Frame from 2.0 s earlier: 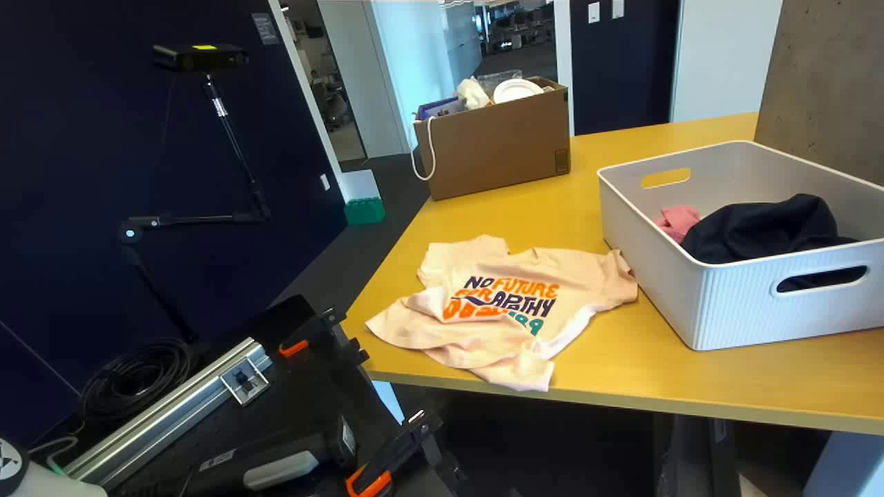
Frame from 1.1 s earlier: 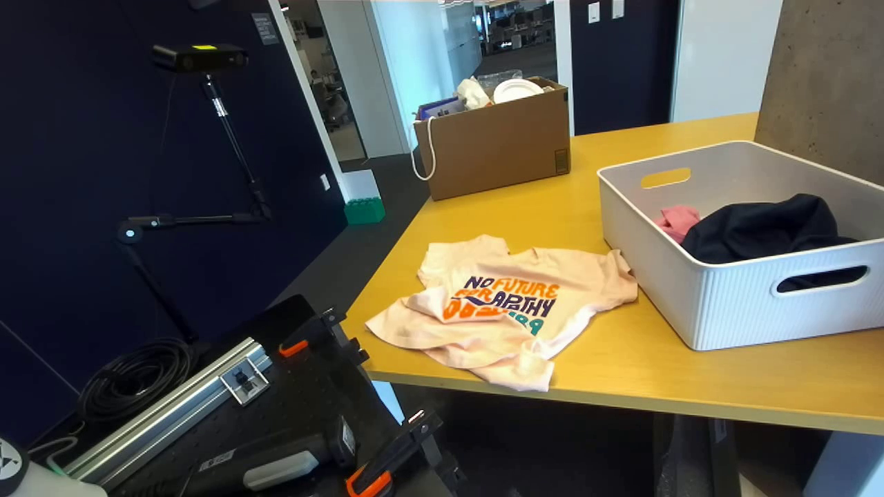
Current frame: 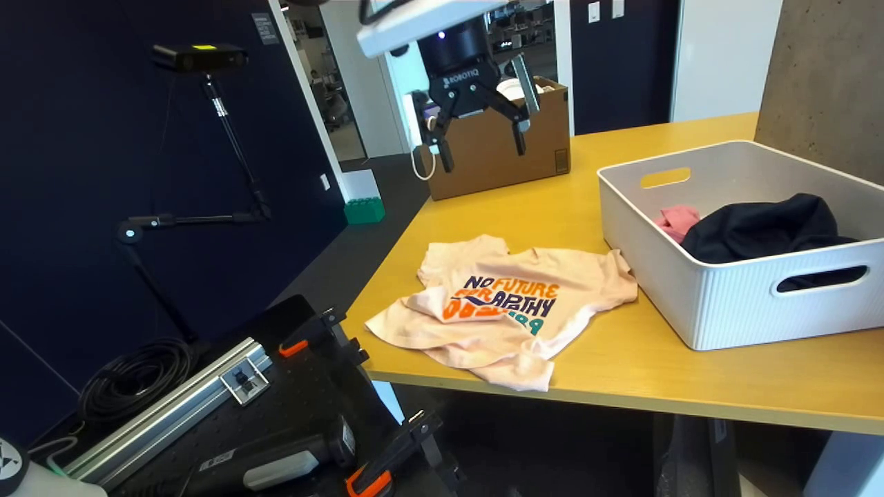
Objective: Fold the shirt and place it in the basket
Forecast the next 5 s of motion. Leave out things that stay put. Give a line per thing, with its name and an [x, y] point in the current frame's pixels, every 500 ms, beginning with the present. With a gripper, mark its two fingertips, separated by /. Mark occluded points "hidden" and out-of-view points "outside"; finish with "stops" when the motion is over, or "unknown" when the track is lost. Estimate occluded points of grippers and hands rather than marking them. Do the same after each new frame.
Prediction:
gripper: [522, 154]/[457, 171] [549, 187]/[497, 204] [526, 208]/[483, 221] [538, 196]/[497, 210] [520, 201]/[482, 214] [456, 218]/[423, 229] [439, 237]/[404, 245] [475, 254]/[437, 262] [486, 254]/[451, 265] [486, 257]/[463, 265] [479, 254]/[476, 255]

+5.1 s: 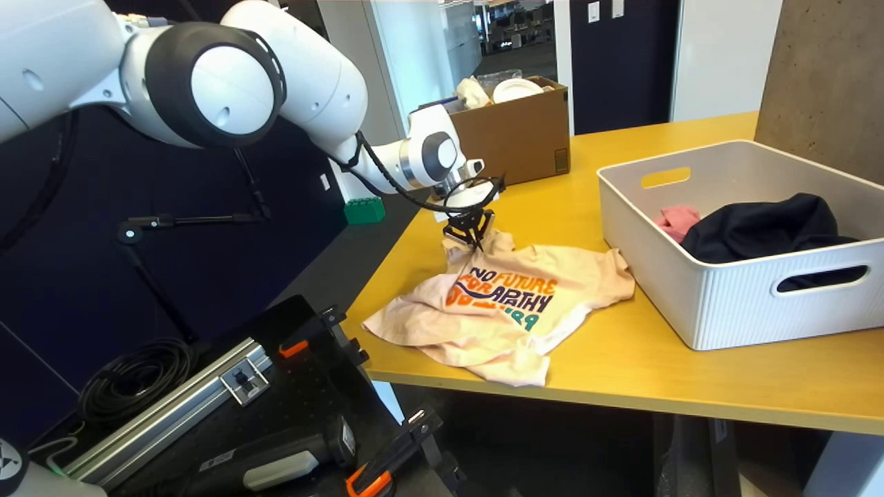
peach printed t-shirt: [500, 304] [504, 301] [500, 279] [492, 261] [476, 250] [457, 246] [455, 259] [452, 276] [456, 293] stops
gripper: [484, 253]/[483, 254] [509, 230]/[508, 231] [501, 197]/[500, 198] [487, 178]/[486, 179] [453, 165]/[451, 166] [434, 168]/[432, 169] [430, 203]/[429, 203] [437, 256]/[435, 256] [474, 293]/[456, 293] [460, 240]/[425, 245] [435, 250]/[398, 255]

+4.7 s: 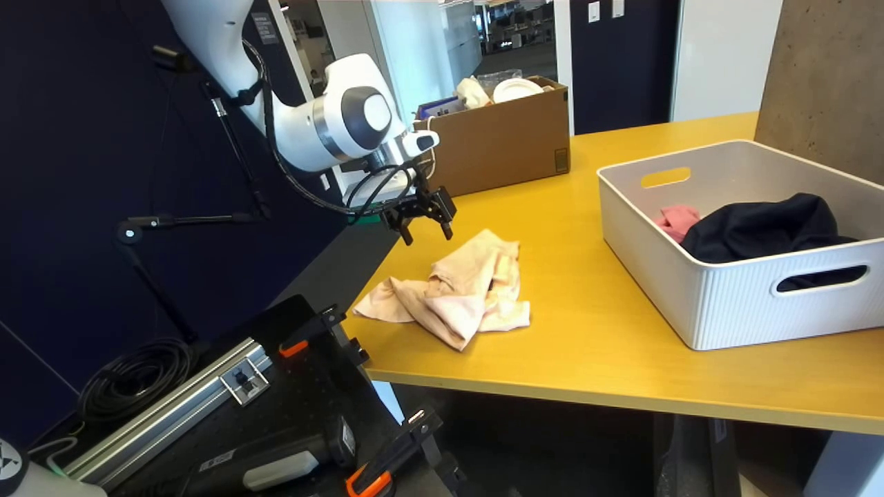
peach printed t-shirt: [456, 293] [456, 293] [456, 293] [456, 293] [456, 293] [456, 293] [453, 293] [444, 293] [447, 300] [473, 306] [502, 297]
gripper: [451, 237]/[415, 243] [414, 258]/[378, 262] [383, 264]/[347, 267] [380, 273]/[343, 274] [383, 282]/[346, 283] [403, 293]/[366, 295] [416, 303]/[381, 305] [397, 304]/[383, 305] [395, 310]/[393, 310] [439, 297]/[438, 297] [499, 266]/[497, 266]

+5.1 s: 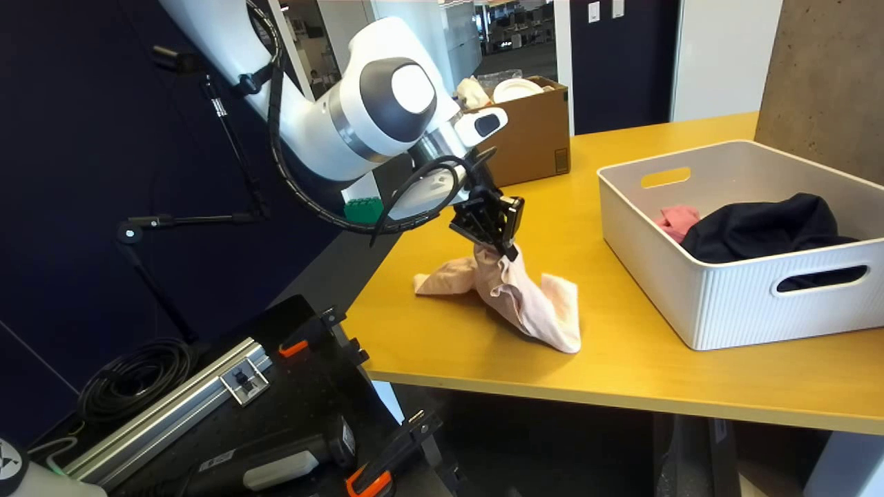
peach printed t-shirt: [510, 294] [517, 305] [515, 306] [515, 306] [515, 306] [515, 306] [515, 306] [518, 300] [538, 285] [632, 235] [734, 188]
gripper: [514, 258]/[511, 258] [548, 292]/[546, 292] [542, 279]/[519, 281] [502, 263]/[453, 268] [533, 286]/[472, 290] [544, 294]/[489, 300] [562, 310]/[511, 319] [551, 314]/[525, 319] [565, 285]/[554, 288] [657, 192]/[642, 197] [776, 125]/[753, 135]

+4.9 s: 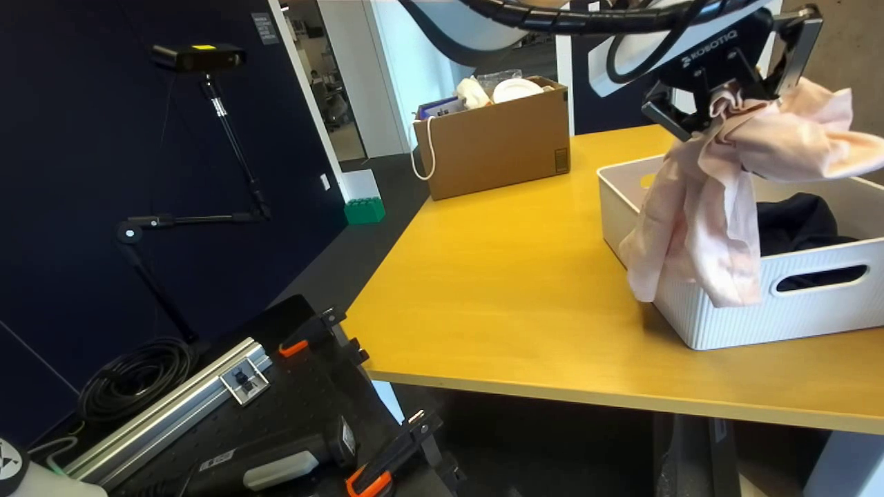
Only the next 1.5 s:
peach printed t-shirt: [733, 186] [741, 196] [748, 206] [742, 229]
gripper: [769, 132]/[746, 141] [805, 118]/[782, 126] [811, 166]/[790, 173] [811, 152]/[757, 170]

